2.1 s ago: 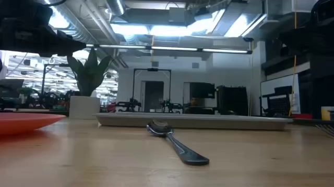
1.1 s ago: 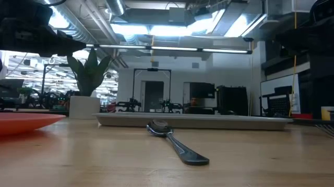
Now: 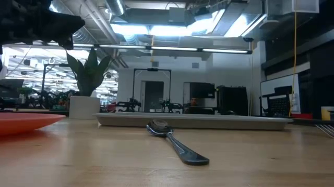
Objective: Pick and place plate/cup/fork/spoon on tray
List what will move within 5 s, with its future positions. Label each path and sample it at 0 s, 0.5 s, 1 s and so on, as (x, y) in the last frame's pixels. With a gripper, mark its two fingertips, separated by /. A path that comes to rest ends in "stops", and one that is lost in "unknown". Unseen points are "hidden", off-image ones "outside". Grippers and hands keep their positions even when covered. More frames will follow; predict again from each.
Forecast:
pale green cup: hidden hidden hidden hidden hidden hidden hidden hidden (233, 45) (226, 83) (226, 101)
robot's left gripper: (85, 22)/(82, 20) (85, 22)/(82, 20) (85, 22)/(82, 20) (85, 22)/(82, 20) (85, 22)/(82, 20) (85, 22)/(82, 20) (85, 23)/(83, 21) (89, 28)/(87, 26) (89, 29)/(87, 28) stops
robot's right gripper: outside outside outside outside outside outside outside outside (240, 39)/(240, 39) (232, 81)/(232, 81) (231, 97)/(232, 97)

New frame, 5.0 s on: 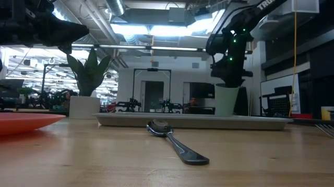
robot's left gripper: (89, 31)/(88, 29) (89, 33)/(88, 31) (89, 33)/(88, 31) (89, 33)/(88, 32) (83, 61)/(82, 58) (49, 91)/(47, 88) (67, 84)/(64, 82) (80, 66)/(78, 62) (72, 95)/(69, 92) (58, 105)/(55, 102) (31, 117)/(27, 115)
robot's right gripper: (231, 97)/(232, 97) (231, 98)/(232, 98) (235, 79)/(236, 79) (286, 42)/(287, 43) (291, 26)/(292, 28) (294, 34)/(294, 36) (313, 33)/(312, 35) (327, 21)/(323, 23) (329, 17)/(325, 20) stops

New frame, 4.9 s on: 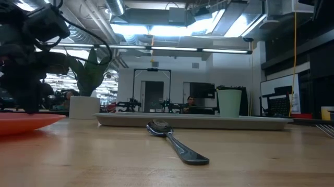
coral red plate: (21, 123) (15, 123) (10, 123) (6, 122) (44, 113) (110, 97) (176, 81) (174, 102) (187, 114) (182, 115) (178, 116)
robot's left gripper: (36, 116)/(33, 113) (17, 118)/(13, 115) (1, 119)/outside outside (23, 111)/(23, 110) (106, 39)/(106, 39) (146, 70)/(146, 70) (146, 90)/(147, 89) (149, 85)/(151, 83) (158, 61)/(159, 57) (179, 96)/(180, 95)
robot's right gripper: (329, 17)/(326, 19) (329, 17)/(326, 19) (330, 17)/(327, 19) (331, 17)/(327, 19) (331, 17)/(327, 19) (331, 17)/(327, 19) outside/(333, 19) outside outside outside outside

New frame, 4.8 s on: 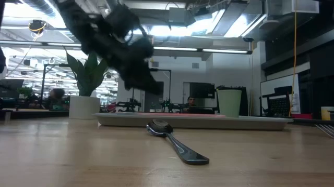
metal spoon: (176, 143) (176, 143) (176, 143) (176, 143) (176, 143) (176, 143) (176, 143) (187, 143) (197, 142) (208, 142) (214, 141)
robot's left gripper: (161, 93)/(162, 91) (178, 114)/(180, 113) (175, 120)/(177, 120) (182, 113)/(183, 114) (122, 81)/(121, 81) (88, 71)/(88, 70) (81, 60)/(78, 57) (85, 119)/(80, 117) (132, 126)/(126, 125) (185, 127)/(180, 126) (162, 121)/(157, 119)
robot's right gripper: outside outside outside outside outside outside outside/(332, 35) (331, 25)/(328, 27) outside outside outside

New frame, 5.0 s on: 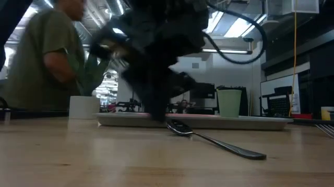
metal spoon: (214, 141) (233, 140) (237, 140) (237, 140) (257, 140) (269, 134) stops
robot's left gripper: (162, 121)/(157, 119) (202, 125)/(198, 125) (193, 115)/(188, 114) (215, 120)/(210, 119) (238, 137)/(234, 137) (243, 107)/(241, 107) (76, 94)/(72, 92) (93, 74)/(90, 73) (89, 58)/(87, 57) (89, 57)/(88, 56) (93, 54)/(92, 53)
robot's right gripper: outside outside outside outside outside outside outside outside outside outside (287, 65)/(286, 65)

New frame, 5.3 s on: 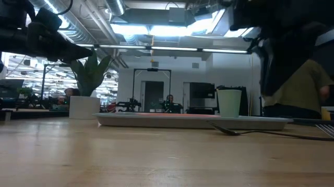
robot's right gripper: (269, 95)/(267, 94) (267, 130)/(265, 128) (280, 130)/(277, 129) (269, 129)/(267, 128) (263, 126)/(261, 124) (260, 124)/(259, 122) (263, 124)/(262, 123) (274, 129)/(267, 122) (271, 121)/(263, 117) (262, 128)/(255, 124) (266, 141)/(259, 137)

